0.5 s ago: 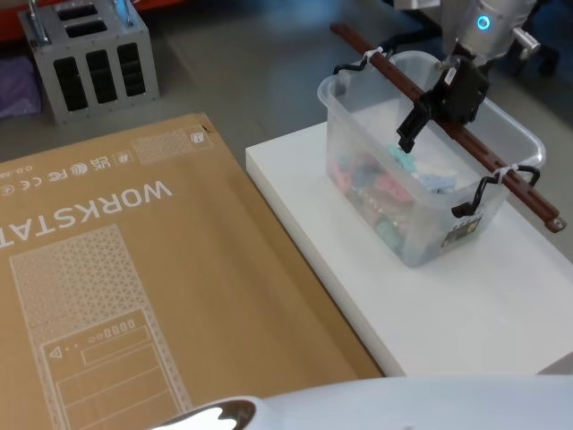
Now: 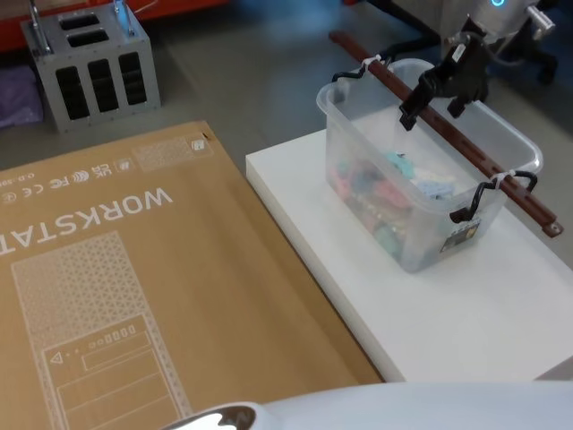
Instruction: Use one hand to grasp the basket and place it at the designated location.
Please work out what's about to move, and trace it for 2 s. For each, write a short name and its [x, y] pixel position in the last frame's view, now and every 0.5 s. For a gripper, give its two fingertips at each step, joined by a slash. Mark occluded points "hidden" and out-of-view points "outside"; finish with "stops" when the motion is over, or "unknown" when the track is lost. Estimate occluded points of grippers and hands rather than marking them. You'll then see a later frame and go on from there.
black robot gripper: [407, 127]/[455, 115] [408, 109]/[457, 97] [412, 93]/[462, 80] [414, 87]/[464, 76] [415, 87]/[464, 75]

